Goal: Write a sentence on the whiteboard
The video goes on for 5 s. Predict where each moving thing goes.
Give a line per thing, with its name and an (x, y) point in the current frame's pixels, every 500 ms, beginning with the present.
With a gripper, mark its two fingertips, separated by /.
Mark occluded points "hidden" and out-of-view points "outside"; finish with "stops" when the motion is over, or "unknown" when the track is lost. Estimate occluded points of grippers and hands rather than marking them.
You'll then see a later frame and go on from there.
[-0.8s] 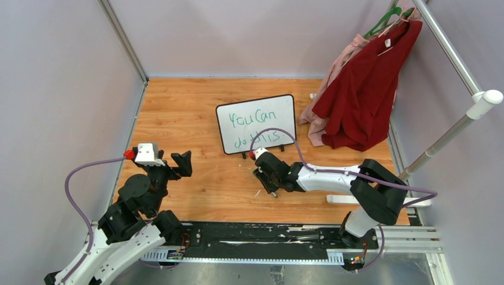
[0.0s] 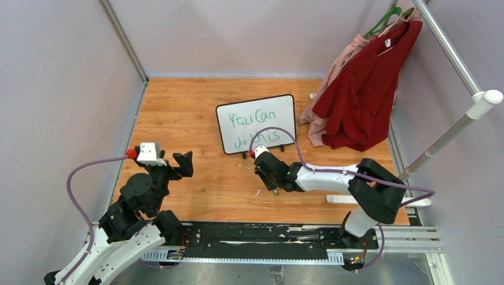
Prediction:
robot's left gripper: (164, 151)/(190, 150) (164, 151)/(190, 150) (164, 151)/(190, 150) (165, 151)/(191, 150) (165, 151)/(191, 150) (165, 151)/(191, 150) (168, 153)/(192, 152) (161, 164)/(183, 150) (156, 160)/(181, 149) (147, 139)/(176, 136) (131, 117)/(161, 108)
robot's right gripper: (267, 181)/(268, 180) (267, 180)/(268, 180) (266, 180)/(267, 179) (266, 180)/(267, 179) (264, 181)/(269, 177) (261, 182)/(270, 173) (263, 168)/(274, 159) (271, 142)/(289, 139) (261, 92)/(286, 90) (286, 89)/(316, 83) (313, 110)/(343, 103)

